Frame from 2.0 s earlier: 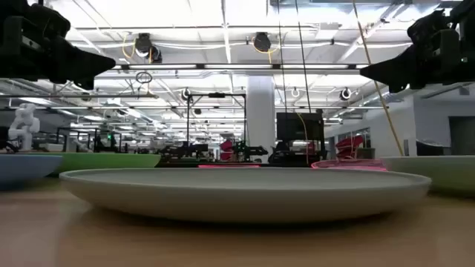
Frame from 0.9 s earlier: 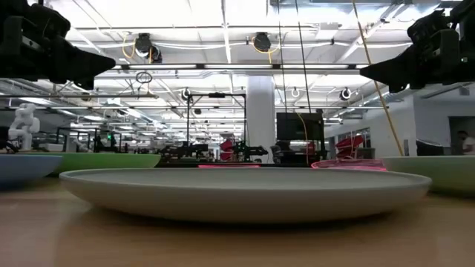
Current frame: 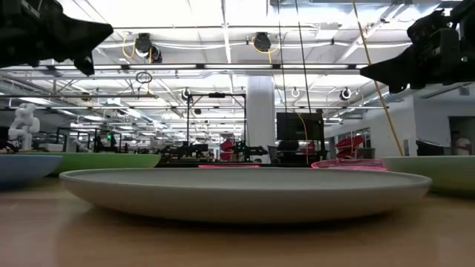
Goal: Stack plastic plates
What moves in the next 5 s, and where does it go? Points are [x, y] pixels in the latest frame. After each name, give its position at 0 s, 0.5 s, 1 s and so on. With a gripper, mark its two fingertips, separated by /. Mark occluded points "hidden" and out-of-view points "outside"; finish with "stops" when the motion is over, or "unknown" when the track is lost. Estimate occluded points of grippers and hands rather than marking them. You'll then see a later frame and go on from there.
robot's left gripper: [113, 29]/[112, 27] [113, 30]/[112, 28] [122, 62]/[122, 61] [113, 26]/[112, 23] [129, 48]/[129, 45] [127, 80]/[128, 79] [146, 103]/[146, 103] [141, 125]/[141, 126] [133, 129]/[133, 131] [136, 128]/[137, 131] [137, 127]/[138, 130]
robot's right gripper: [362, 73]/[362, 73] [361, 73]/[361, 74] [358, 62]/[358, 62] [361, 36]/[361, 37] [360, 16]/[359, 17] [347, 54]/[347, 54] [343, 74]/[343, 75] [345, 90]/[345, 90] [345, 90]/[345, 90] [350, 102]/[350, 102] [350, 102]/[350, 102]

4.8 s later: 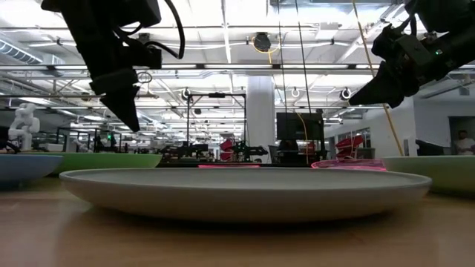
bright green plate: [95, 164] [95, 164] [95, 164] [95, 164] [95, 164] [95, 164] [95, 164] [95, 164] [94, 164] [96, 160] [136, 107]
robot's left gripper: [136, 128]/[137, 130] [138, 128]/[139, 130] [138, 128]/[139, 131] [119, 132]/[121, 135] [116, 135]/[112, 139] [116, 140]/[114, 144] [118, 140]/[117, 146] [124, 140]/[123, 146] [108, 161]/[107, 170] [108, 163]/[108, 164] [131, 101]/[131, 102]

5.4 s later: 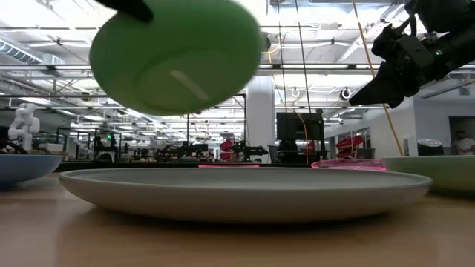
bright green plate: [176, 53] [202, 75] [214, 144] [226, 161] [238, 162] stops
robot's left gripper: [152, 18]/[151, 18] [134, 21]/[132, 19] [148, 56]/[138, 50] [151, 65]/[142, 62] [177, 91]/[171, 93] [186, 108]/[182, 109] [170, 111]/[168, 111] [133, 127]/[131, 127] [151, 119]/[150, 119] [152, 119]/[150, 119] [155, 117]/[154, 118]
robot's right gripper: [350, 102]/[350, 102] [350, 102]/[350, 102] [351, 101]/[351, 102] [351, 101]/[351, 102] [351, 101]/[351, 102] [342, 87]/[342, 87] [322, 67]/[322, 68] [337, 80]/[337, 81] outside [457, 139]/[458, 143] [444, 164]/[440, 165]

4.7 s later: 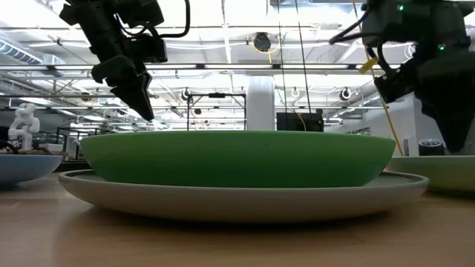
large grey plate: [243, 194] [243, 194] [218, 194] stops
bright green plate: [238, 162] [238, 162] [218, 162] stops
pale green plate: [453, 175] [453, 175] [441, 174] [436, 147] [335, 71] [269, 70] [236, 117] [223, 145] [221, 154] hidden hidden
robot's left gripper: [152, 119]/[151, 119] [155, 117]/[154, 118] [155, 117]/[154, 117] [156, 117]/[155, 117] [161, 113]/[160, 114] [154, 114]/[152, 116] [151, 111]/[150, 113] [151, 111]/[150, 113] [148, 112]/[147, 114] [126, 119]/[125, 120] [74, 121]/[70, 120]
robot's right gripper: [459, 150]/[456, 152] [438, 172]/[434, 172] [437, 174]/[437, 174] [459, 130]/[459, 130] [326, 82]/[326, 82] [293, 116]/[293, 116] [269, 135]/[269, 135] [264, 141]/[266, 144] [261, 137]/[265, 143] [288, 124]/[286, 125] [304, 93]/[300, 94]

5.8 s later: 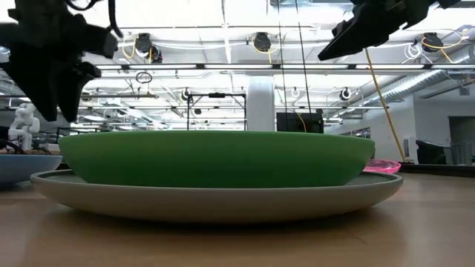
blue plate: [9, 170] [9, 170] [9, 170] [11, 168] [21, 156] [46, 114] [92, 69] [200, 35] [209, 81] [209, 103] [204, 115]
robot's left gripper: [70, 121]/[50, 120] [41, 155]/[18, 159] [40, 169]/[18, 173] [28, 170]/[20, 171] [39, 144]/[39, 144] [68, 102]/[68, 102] [123, 45]/[123, 45] [178, 43]/[179, 42] [183, 79]/[183, 78] [182, 87]/[183, 86] [181, 87]/[182, 85]

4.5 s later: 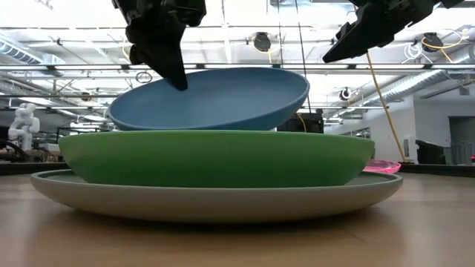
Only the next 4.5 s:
blue plate: [209, 103] [204, 115] [215, 135] stops
robot's left gripper: [182, 87]/[183, 86] [181, 87]/[182, 85] [184, 85]/[185, 82] [188, 91]/[186, 94] [180, 87]/[181, 89] [163, 98]/[163, 101] [160, 100]/[160, 102] stops
robot's right gripper: [330, 55]/[325, 59] [330, 55]/[325, 59] [330, 56]/[325, 60] [334, 99]/[337, 101] [333, 126]/[339, 129] [336, 143]/[341, 146] [351, 148]/[354, 147] [348, 155]/[351, 154] [343, 160]/[341, 158] [344, 182]/[344, 179]

